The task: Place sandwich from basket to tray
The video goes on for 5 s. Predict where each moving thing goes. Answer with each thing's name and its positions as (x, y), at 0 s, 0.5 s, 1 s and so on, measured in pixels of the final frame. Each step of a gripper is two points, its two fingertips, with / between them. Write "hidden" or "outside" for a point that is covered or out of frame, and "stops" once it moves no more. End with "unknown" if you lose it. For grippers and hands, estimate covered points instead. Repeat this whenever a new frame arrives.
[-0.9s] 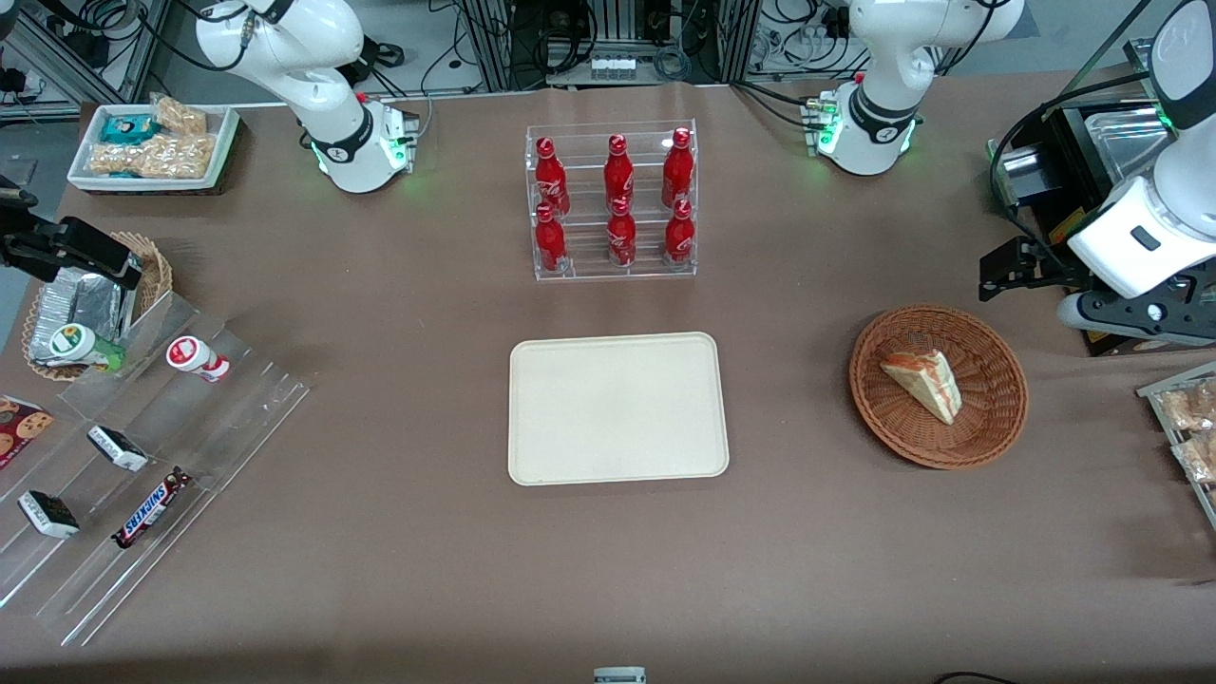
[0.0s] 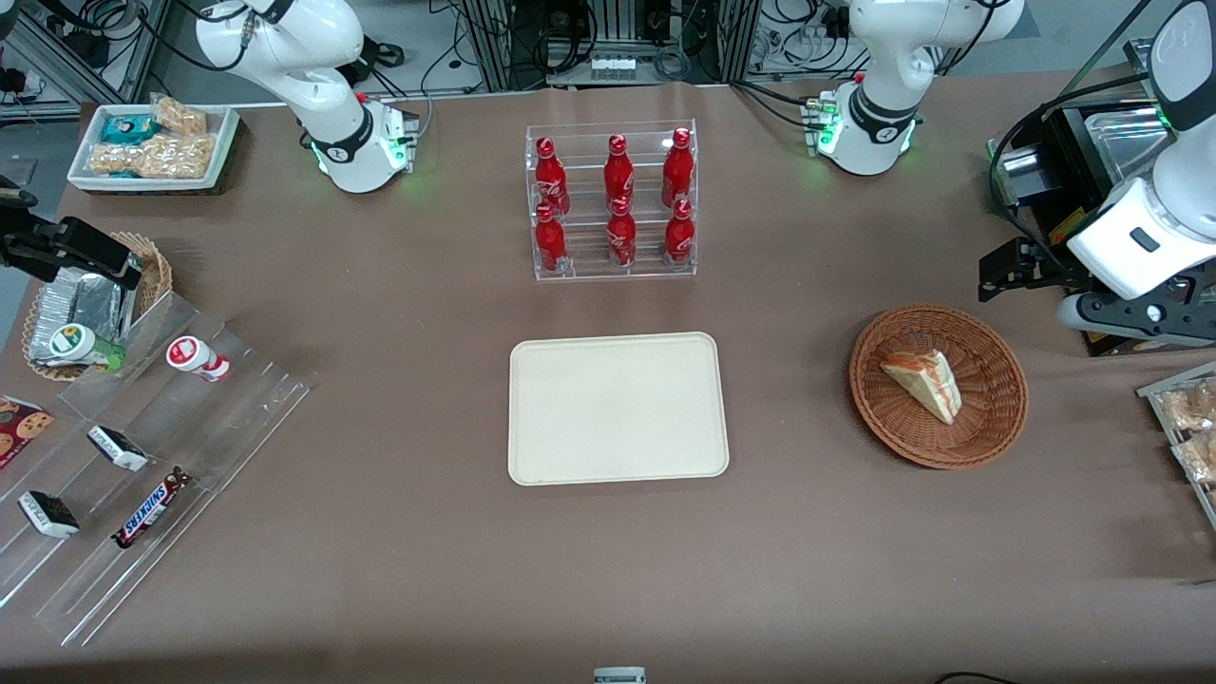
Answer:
triangular sandwich: (925, 382) (925, 382) (925, 382) (925, 382) (925, 382) (925, 382) (914, 383) (853, 389) (746, 397) (638, 404) (623, 405)
gripper: (985, 295)/(1064, 305) (978, 298)/(1054, 308) (952, 331)/(1018, 337) (940, 357)/(996, 345) (929, 383)/(968, 348) (919, 390)/(943, 352) (928, 378)/(937, 363) (846, 381)/(855, 373) (713, 391)/(721, 389) (632, 387)/(641, 386) (626, 383)/(637, 381)

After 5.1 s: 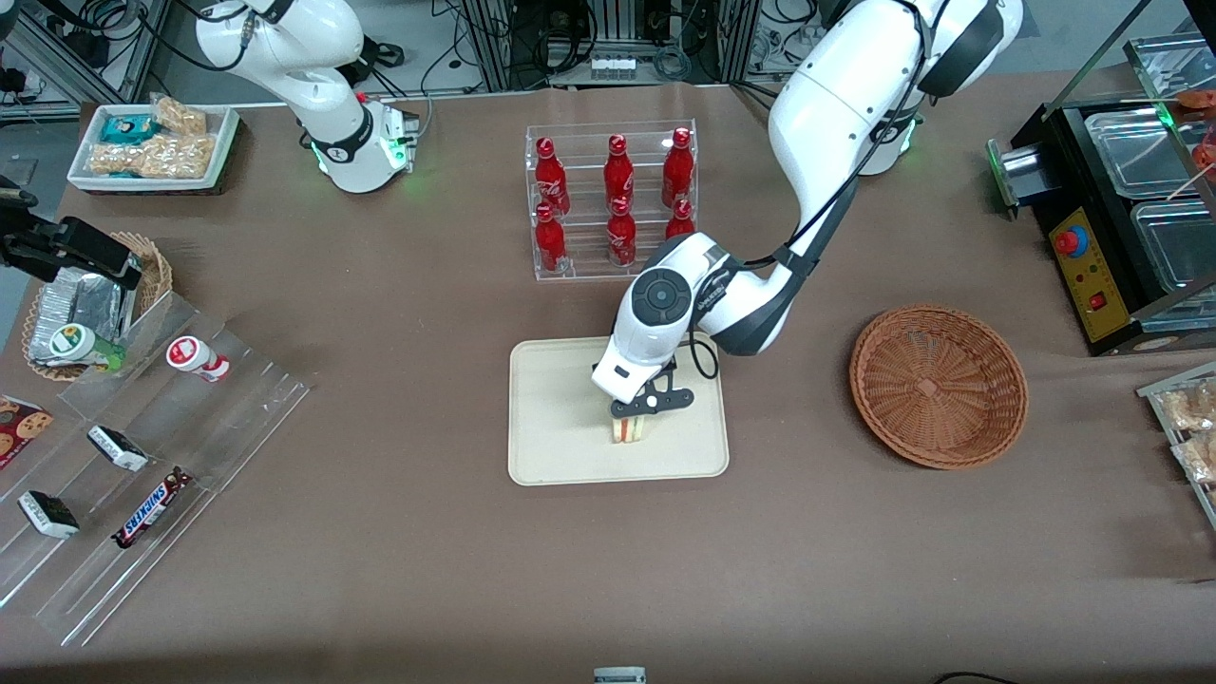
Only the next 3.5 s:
gripper: (625, 384)/(637, 382) (609, 393)/(644, 386) (634, 383)/(692, 370) (776, 412)/(835, 393) (889, 383)/(955, 370) (948, 337)/(1019, 329) (994, 301)/(1071, 294) (1019, 276)/(1100, 275)

